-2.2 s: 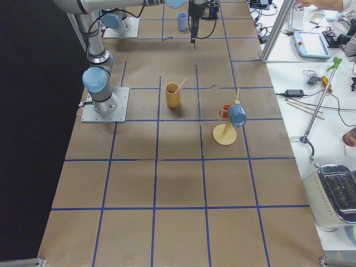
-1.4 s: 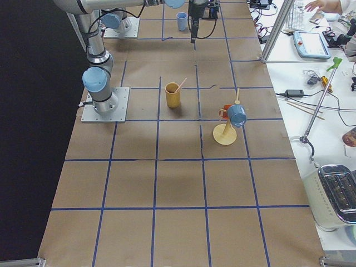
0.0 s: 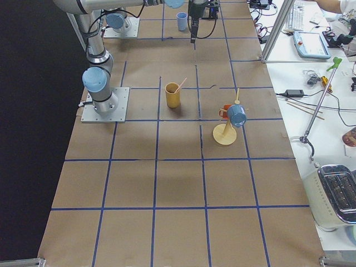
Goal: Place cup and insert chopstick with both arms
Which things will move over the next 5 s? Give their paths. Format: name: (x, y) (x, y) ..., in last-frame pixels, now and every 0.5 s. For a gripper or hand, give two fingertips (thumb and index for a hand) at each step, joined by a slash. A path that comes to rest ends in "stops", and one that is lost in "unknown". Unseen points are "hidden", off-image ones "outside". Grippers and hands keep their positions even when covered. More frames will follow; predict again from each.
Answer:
light blue cup: (182, 21) (182, 21) (182, 21) hidden hidden hidden (182, 20) (187, 30) (193, 42) (196, 49) (197, 51)
pink chopstick: (178, 90) (178, 90) (178, 90) (178, 90) (178, 90) (177, 90) (177, 91) (182, 84) (188, 76) (191, 67) (190, 59)
right gripper: (193, 43)/(193, 41) (196, 52)/(196, 50) (196, 62)/(196, 60) (192, 75)/(192, 71) (188, 84)/(188, 81) (186, 86)/(186, 83) (184, 87)/(184, 85) (190, 76)/(190, 74) (197, 62)/(197, 61) (198, 53)/(198, 52) (197, 45)/(197, 43)
left gripper: outside outside outside outside (184, 17)/(184, 15) (184, 17)/(184, 15) (184, 17)/(184, 15) (189, 26)/(189, 24) (195, 37)/(195, 36) (198, 43)/(198, 41) (199, 43)/(199, 41)

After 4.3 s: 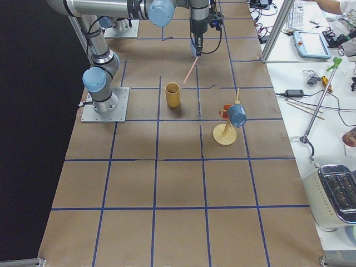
pink chopstick: (191, 70) (190, 62) (190, 54) (189, 52) (192, 46) (196, 38) (199, 31) (200, 33) (200, 37) (199, 43) (200, 46)
right gripper: (199, 57)/(199, 55) (198, 49)/(198, 47) (196, 41)/(196, 39) (196, 39)/(196, 37) (199, 32)/(199, 31) (202, 26)/(202, 24) (205, 19)/(205, 18) (206, 21)/(206, 20) (206, 26)/(206, 24) (205, 32)/(205, 30) (206, 34)/(206, 32)
left gripper: (197, 43)/(197, 42) (198, 43)/(198, 41) (199, 42)/(199, 40) (198, 26)/(198, 24) outside outside outside outside outside outside outside
person's hand: outside outside outside (343, 21)/(339, 22) (343, 23)/(339, 25) (343, 25)/(339, 30) (343, 28)/(339, 34) stops

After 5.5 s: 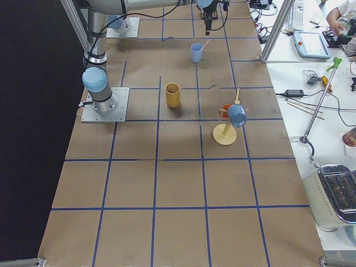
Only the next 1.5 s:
right gripper: (207, 36)/(207, 33) (198, 43)/(198, 40) (191, 49)/(191, 46) (189, 51)/(189, 48)

